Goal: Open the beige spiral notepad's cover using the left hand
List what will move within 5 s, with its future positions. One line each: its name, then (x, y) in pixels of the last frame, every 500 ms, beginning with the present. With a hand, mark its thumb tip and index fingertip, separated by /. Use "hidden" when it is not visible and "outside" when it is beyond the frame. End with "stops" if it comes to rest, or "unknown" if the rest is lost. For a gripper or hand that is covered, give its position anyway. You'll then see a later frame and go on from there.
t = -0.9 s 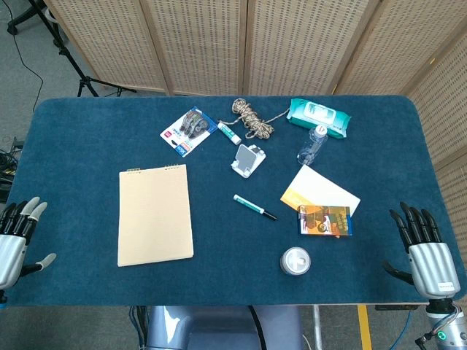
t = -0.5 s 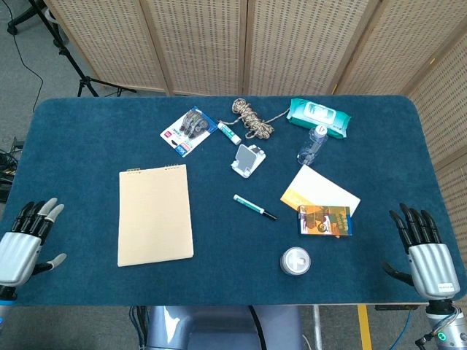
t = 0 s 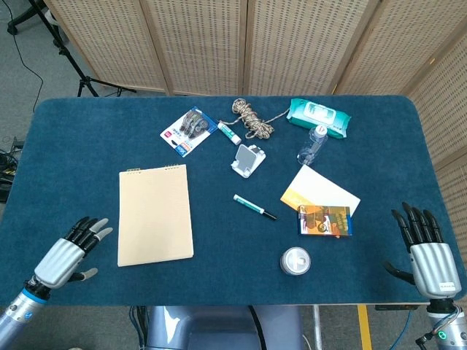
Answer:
beige spiral notepad: (155, 215) (155, 215) (155, 215) (155, 215) (155, 215) (155, 215) (155, 215) (153, 217) (153, 221) (150, 235) (143, 255)
left robot hand: (96, 271)/(112, 229) (113, 271)/(128, 245) (114, 270)/(128, 245) (115, 265)/(128, 241) (118, 263)/(131, 240) (119, 258)/(127, 247) (119, 256)/(123, 253) (117, 257)/(121, 254) (117, 255)/(120, 253) (116, 266)/(119, 263) (108, 285)/(111, 282)
right robot hand: (385, 262)/(393, 211) (387, 260)/(398, 209) stops

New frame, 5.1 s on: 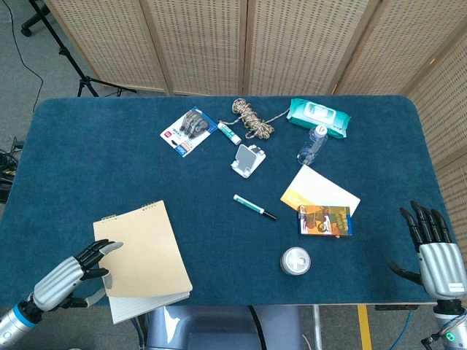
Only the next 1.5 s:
beige spiral notepad: (142, 260) (140, 265) (133, 247) (126, 227)
left robot hand: (106, 289)/(109, 287) (99, 253)/(102, 249) (84, 196)/(83, 191) (66, 160)/(64, 154)

